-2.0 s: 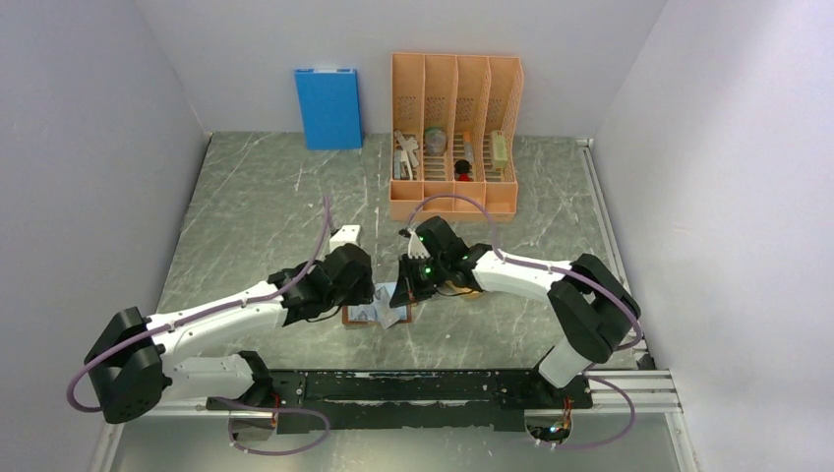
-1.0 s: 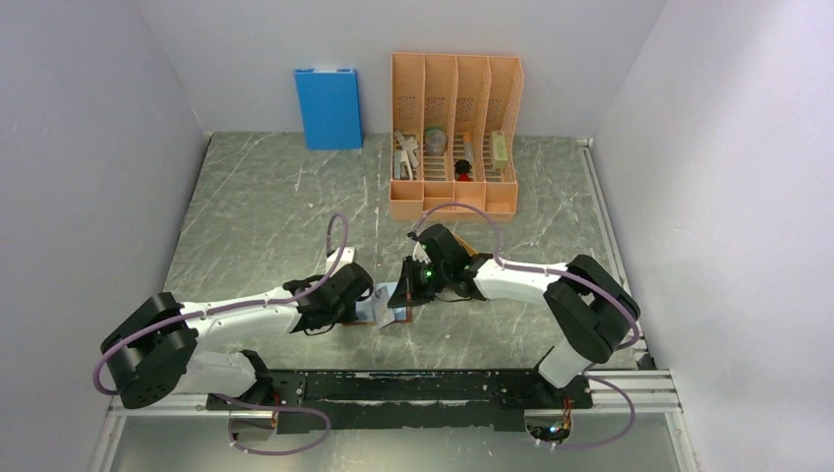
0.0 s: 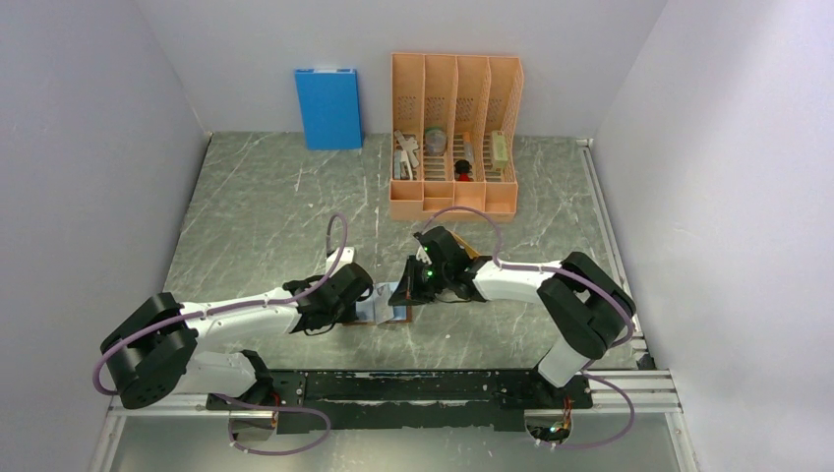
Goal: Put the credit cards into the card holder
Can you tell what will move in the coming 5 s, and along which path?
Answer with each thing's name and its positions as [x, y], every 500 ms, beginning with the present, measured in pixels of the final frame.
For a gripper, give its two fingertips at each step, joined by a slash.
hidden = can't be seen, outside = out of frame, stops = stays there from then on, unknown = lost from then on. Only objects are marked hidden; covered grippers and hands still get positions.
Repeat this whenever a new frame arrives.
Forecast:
silver credit card: [383, 304] [382, 306] [377, 303] [374, 301] [373, 301] [367, 302] [362, 303] stops
robot's left gripper: [346, 309]/[352, 309] [347, 309]/[353, 309] [346, 307]/[353, 307] [340, 308]/[345, 308] [338, 312]/[342, 312] [339, 312]/[343, 312] [340, 311]/[344, 311] [341, 311]/[345, 311] [340, 312]/[345, 312] [333, 300]/[350, 299] [331, 294]/[349, 294]
robot's right gripper: [391, 302]/[391, 302] [388, 305]/[388, 305] [387, 300]/[387, 300] [385, 299]/[385, 299] [383, 302]/[383, 302] [375, 303]/[375, 303] [368, 304]/[368, 304] [365, 304]/[374, 307] [361, 304]/[370, 307] [363, 285]/[381, 287] [444, 252]/[462, 262]

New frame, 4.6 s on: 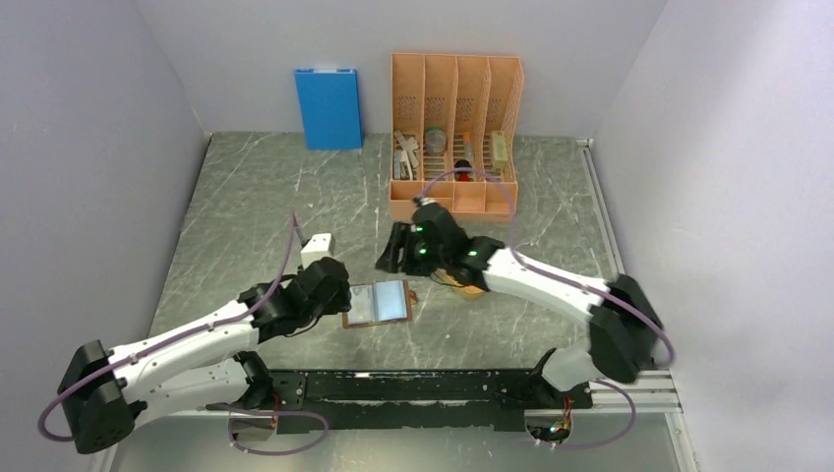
silver credit card: hidden hidden [444, 250] [444, 250] [445, 250] [445, 249] [446, 248] [444, 244] [438, 240] [423, 265] [408, 289]
robot's left gripper: [332, 295]/[350, 293] [332, 296]/[349, 296] [332, 298]/[348, 298] [331, 299]/[348, 299] [331, 299]/[348, 299] [331, 299]/[348, 299] [331, 299]/[347, 298] [327, 298]/[344, 297] [328, 293]/[346, 293] [331, 288]/[361, 290] [346, 294]/[376, 299]
robot's right gripper: [379, 264]/[398, 267] [448, 258]/[466, 270] [444, 254]/[457, 266] [445, 258]/[454, 267] [448, 260]/[452, 264] [451, 257]/[452, 259] [452, 258]/[452, 258] [453, 237]/[453, 237] [441, 244]/[441, 244] [415, 272]/[415, 272] [411, 296]/[411, 296]

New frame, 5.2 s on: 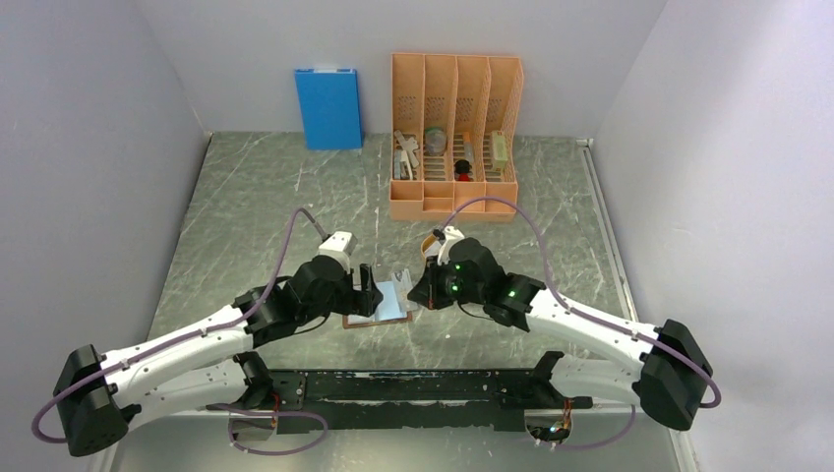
silver credit card: [405, 289] [407, 306] [404, 315] [399, 321] [397, 321] [404, 313] stops
robot's left gripper: [351, 289]/[382, 296] [357, 299]/[385, 304] [360, 301]/[387, 305] [357, 302]/[384, 305] [361, 302]/[378, 304] [371, 301]/[372, 301] stops
robot's right gripper: [410, 295]/[410, 295] [408, 309]/[408, 309] [413, 321]/[413, 321] [405, 324]/[405, 324] [403, 324]/[403, 324] [407, 319]/[407, 319] [409, 316]/[409, 316] [404, 318]/[404, 318] [407, 314]/[407, 314] [409, 317]/[409, 317] [402, 316]/[402, 316]

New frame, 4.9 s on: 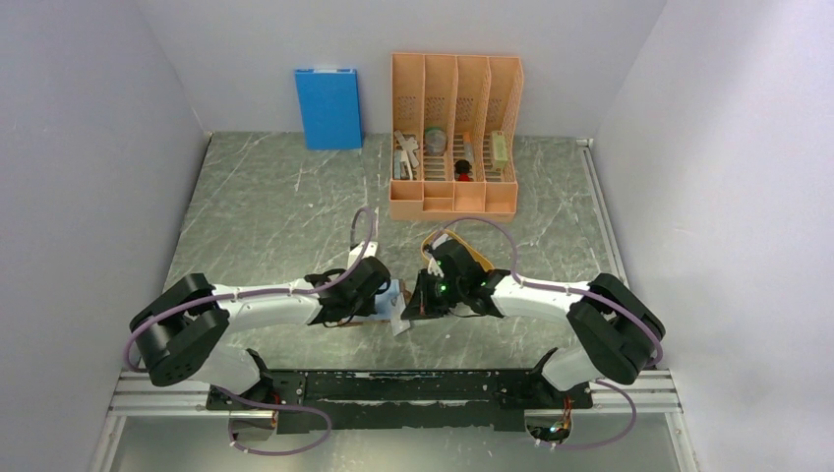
silver credit card: [401, 314] [396, 317] [398, 316] [399, 315] [401, 314] [404, 315] [400, 318] [390, 316] [378, 313] [371, 308] [369, 302]
robot's left gripper: [369, 303]/[369, 303] [362, 303]/[365, 304] [351, 295]/[365, 296] [331, 304]/[346, 304] [351, 302]/[374, 304] [362, 306]/[364, 307] [362, 306]/[362, 307] [360, 306]/[364, 306] [349, 294]/[365, 295] [331, 292]/[347, 292] [315, 300]/[328, 297]
robot's right gripper: [403, 316]/[403, 316] [398, 319]/[398, 319] [391, 317]/[391, 317] [397, 310]/[397, 310] [405, 317]/[405, 317] [407, 317]/[407, 317] [404, 322]/[404, 322] [390, 317]/[390, 317] [383, 315]/[383, 315] [370, 314]/[370, 314] [373, 304]/[373, 304]

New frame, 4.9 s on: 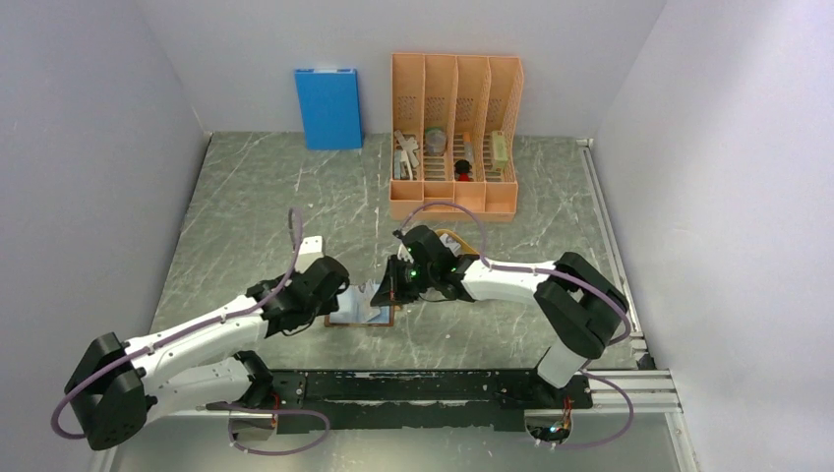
robot's left gripper: [320, 298]/[333, 296] [312, 312]/[324, 309] [317, 315]/[327, 312] [318, 315]/[328, 312] [321, 309]/[332, 307] stops

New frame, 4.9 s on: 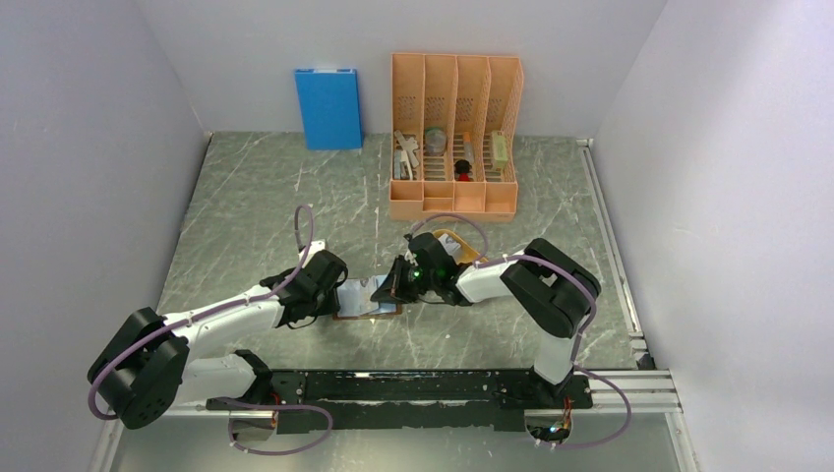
robot's right gripper: [373, 299]/[373, 299] [374, 300]/[374, 300] [375, 299]/[375, 299] [373, 300]/[373, 300] [367, 303]/[367, 303] [362, 306]/[368, 309] [360, 307]/[368, 309] [352, 308]/[363, 310] [357, 304]/[370, 306] stops

